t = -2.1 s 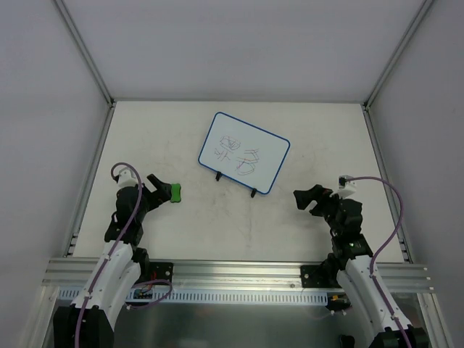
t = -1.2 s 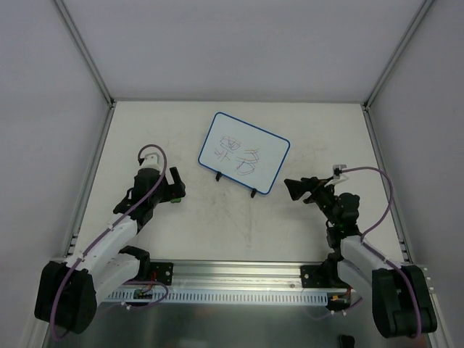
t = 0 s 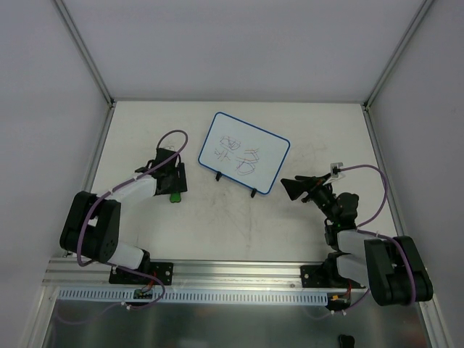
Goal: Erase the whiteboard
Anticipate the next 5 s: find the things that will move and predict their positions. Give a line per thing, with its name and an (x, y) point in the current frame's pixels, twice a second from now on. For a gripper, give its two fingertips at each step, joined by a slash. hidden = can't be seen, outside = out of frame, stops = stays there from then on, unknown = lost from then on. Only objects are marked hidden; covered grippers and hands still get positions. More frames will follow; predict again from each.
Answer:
green eraser: (175, 193) (175, 193) (177, 191) (178, 189) (185, 167) (191, 154) (198, 149) (207, 146) (214, 143) (218, 138) (230, 135)
left gripper: (185, 191)/(166, 194) (183, 191)/(169, 194) (183, 190)/(170, 192) (184, 188)/(172, 190) (189, 167)/(178, 173) (195, 153)/(185, 161) (202, 147)/(192, 157) (210, 145)/(201, 154) (217, 142)/(208, 152) (222, 136)/(213, 146) (235, 134)/(225, 144)
right gripper: (281, 179)/(292, 200) (281, 178)/(293, 199) (281, 179)/(293, 200) (281, 179)/(294, 200) (279, 177)/(293, 194) (275, 171)/(290, 185) (274, 163)/(284, 173) (273, 162)/(276, 166) stops

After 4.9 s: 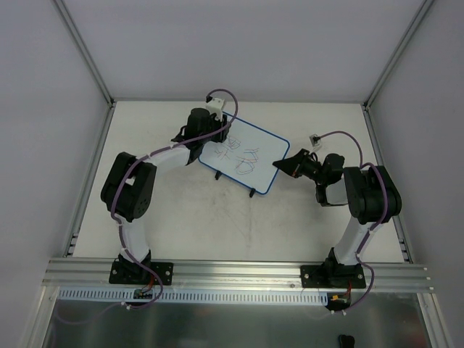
green eraser: (224, 132) (253, 148) (257, 149) (228, 134) (233, 140) (250, 153) (244, 151) (224, 144) (224, 152) (218, 152) (218, 152)
left gripper: (228, 130)/(219, 141) (258, 147)/(247, 156) (262, 148)/(251, 156) (233, 133)/(222, 142) (238, 139)/(227, 148) (256, 153)/(245, 161) (249, 150)/(238, 159) (228, 143)/(218, 152) (228, 152)/(218, 160) (223, 153)/(212, 161) (223, 153)/(212, 161)

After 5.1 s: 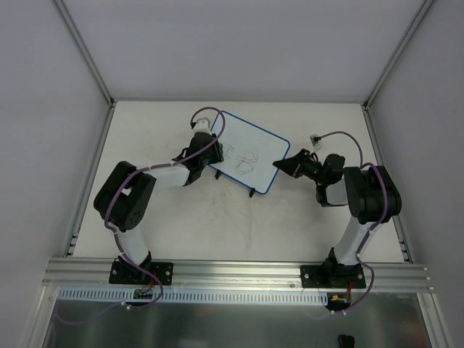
green eraser: (218, 152) (239, 168) (239, 172) (231, 161) (242, 165) (250, 168) (237, 156) (227, 145) (252, 154) (258, 151) (247, 150)
left gripper: (223, 153)/(212, 161) (243, 169)/(232, 176) (242, 173)/(232, 179) (234, 161)/(224, 168) (247, 166)/(236, 172) (255, 170)/(244, 175) (241, 157)/(231, 164) (232, 146)/(221, 153) (256, 154)/(245, 161) (261, 152)/(251, 158) (252, 151)/(241, 157)

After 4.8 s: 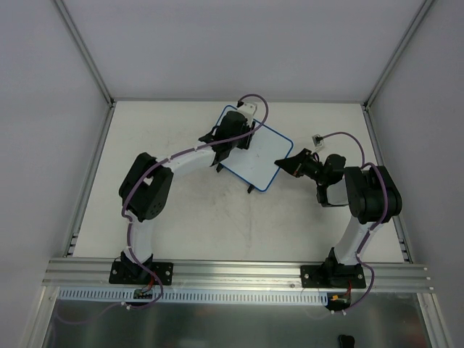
green eraser: (247, 138) (247, 166) (252, 164) (262, 146) (259, 157) (240, 160) (211, 168) (181, 186) (185, 188) stops
left gripper: (252, 139)/(241, 146) (252, 167)/(241, 173) (257, 165)/(246, 170) (268, 148)/(257, 153) (264, 158)/(253, 164) (245, 162)/(234, 168) (216, 169)/(205, 174) (187, 183)/(175, 189) (191, 186)/(173, 194) (188, 183)/(172, 194) (180, 185)/(165, 198)
right gripper: (275, 161)/(277, 165) (275, 161)/(277, 165) (276, 160)/(278, 164) (276, 160)/(278, 164) (276, 160)/(278, 164) (276, 160)/(278, 164) (276, 160)/(278, 164) (276, 160)/(278, 164) (275, 163)/(283, 171) (274, 166)/(289, 179) (285, 171)/(298, 188)

